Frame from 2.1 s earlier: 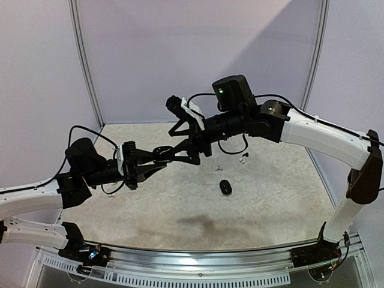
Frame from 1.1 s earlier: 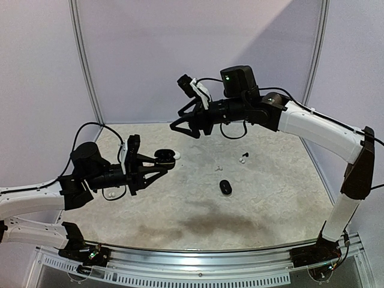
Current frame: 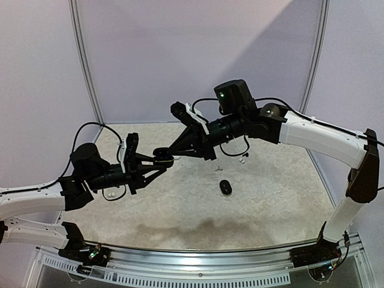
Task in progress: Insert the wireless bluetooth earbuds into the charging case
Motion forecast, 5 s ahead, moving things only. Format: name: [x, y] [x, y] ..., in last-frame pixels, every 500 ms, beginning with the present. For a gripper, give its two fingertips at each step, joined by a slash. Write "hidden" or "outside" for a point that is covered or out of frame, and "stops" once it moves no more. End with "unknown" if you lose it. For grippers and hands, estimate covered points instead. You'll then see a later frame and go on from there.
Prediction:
robot's left gripper: [163, 161]/[165, 166] [163, 161]/[165, 166] [165, 165]/[166, 170] [168, 170]/[169, 175] [168, 166]/[169, 171] [164, 164]/[166, 169] [160, 165]/[162, 170] stops
robot's right gripper: [170, 154]/[170, 151] [168, 154]/[168, 151] [172, 162]/[171, 157] [175, 171]/[173, 165] [179, 159]/[177, 149] [213, 102]/[222, 99] [235, 142]/[246, 143] [240, 150]/[250, 149] [244, 153]/[254, 152] [248, 157]/[258, 155] [245, 157]/[254, 155]

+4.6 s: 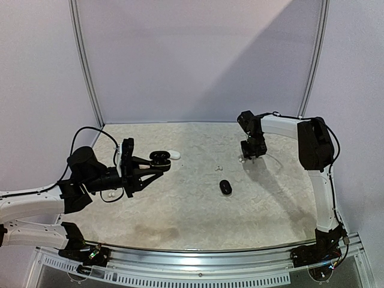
glossy black charging case: [160, 161] [160, 161] [160, 161] [160, 160] [160, 158] [155, 139] [154, 127] [154, 125] stops
black earbud: [248, 157] [248, 157] [249, 157] [249, 157] [250, 157] [207, 113] [167, 103] hidden hidden hidden hidden
robot's left gripper: [160, 165]/[161, 170] [160, 165]/[161, 170] [160, 165]/[161, 170] [160, 165]/[161, 170] [159, 161]/[161, 167] [154, 145]/[157, 150] [153, 132]/[157, 136] [154, 127]/[158, 132] stops
robot's right gripper: [247, 158]/[257, 156] [244, 156]/[252, 154] [246, 156]/[252, 155] [248, 155]/[252, 155] [247, 155]/[250, 154] [218, 103]/[221, 103] [163, 98]/[165, 96] [146, 115]/[148, 112] stops

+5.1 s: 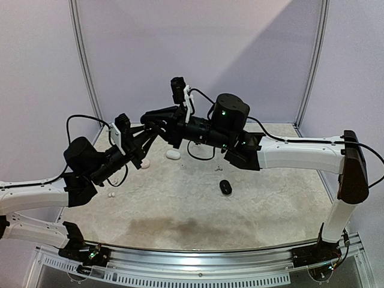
glossy black charging case: [151, 124] [152, 125] [152, 126] [151, 126] [148, 129] [146, 148] [139, 159] [139, 163] stops
robot's left gripper: [152, 125]/[157, 130] [152, 127]/[156, 132] [152, 129]/[156, 133] [152, 129]/[156, 133] [149, 135]/[153, 138] [146, 154]/[150, 158] [139, 164]/[142, 168] [140, 167]/[142, 172] stops
robot's right gripper: [145, 118]/[148, 115] [145, 120]/[148, 117] [144, 123]/[149, 119] [145, 123]/[149, 119] [152, 117]/[158, 110] [200, 170]/[210, 164] [215, 238]/[225, 229] [216, 248]/[226, 240] [219, 252]/[225, 247] [219, 255]/[224, 251] [220, 254]/[223, 252]

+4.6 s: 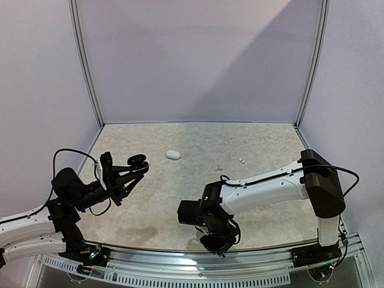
glossy black charging case: [139, 164] [137, 164] [137, 163] [138, 163] [139, 163] [139, 164] [140, 165] [140, 166] [140, 166] [140, 166] [137, 149]
black earbud: [222, 254] [221, 254] [228, 208] [246, 211] [246, 210] [246, 210] [247, 210] [249, 210] [250, 210] [252, 209] [216, 172]
robot's right gripper: [219, 255]/[224, 251] [219, 253]/[222, 250] [226, 207]/[229, 205] [245, 210]/[249, 209] [242, 211]/[253, 207] [239, 204]/[250, 198] [244, 209]/[252, 204] [246, 209]/[252, 205] [248, 209]/[254, 205] [250, 208]/[253, 206] [237, 188]/[241, 187]

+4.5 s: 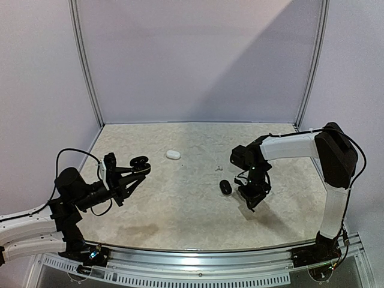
glossy black charging case: [140, 166] [137, 149] [134, 133] [135, 126] [145, 135] [141, 139] [139, 139] [136, 137] stops
black earbud: [252, 209] [216, 171] [180, 133] [155, 110] [150, 112] [137, 125] hidden hidden hidden hidden hidden
robot's left gripper: [141, 169]/[143, 174] [140, 168]/[143, 173] [132, 154]/[136, 159] [134, 116]/[138, 120] [144, 126]/[149, 130] [141, 142]/[146, 147] [139, 142]/[144, 148] [137, 139]/[141, 144] stops
robot's right gripper: [250, 208]/[253, 206] [237, 188]/[241, 187] [170, 121]/[174, 120] [157, 99]/[160, 97] [161, 84]/[165, 82] [137, 121]/[140, 116] [131, 134]/[134, 129] [132, 132]/[135, 128] [131, 136]/[135, 132] stops

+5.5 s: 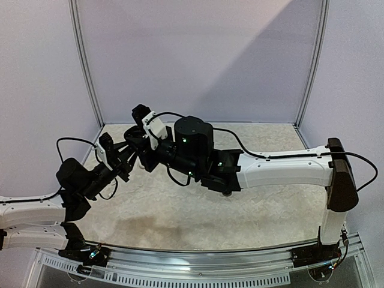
glossy black charging case: [134, 136] [134, 137] [134, 139] [134, 140] [145, 147] [154, 160] [155, 164] [151, 162] [171, 165] [244, 178] [251, 181]
robot's left gripper: [136, 140]/[141, 144] [136, 140]/[140, 144] [136, 142]/[140, 146] [136, 143]/[140, 146] [149, 157]/[151, 164] [155, 163]/[157, 171] [155, 164]/[155, 170] [153, 164]/[153, 169] [146, 145]/[153, 167] [131, 144]/[148, 157] [125, 145]/[144, 154]
robot's right gripper: [129, 139]/[135, 133] [125, 142]/[134, 133] [123, 150]/[136, 136] [122, 154]/[138, 133] [156, 102]/[168, 95] [155, 158]/[158, 154] [171, 175]/[181, 153] [153, 168]/[155, 161] [168, 156]/[171, 151] [248, 178]/[253, 180] [249, 181]/[256, 184]

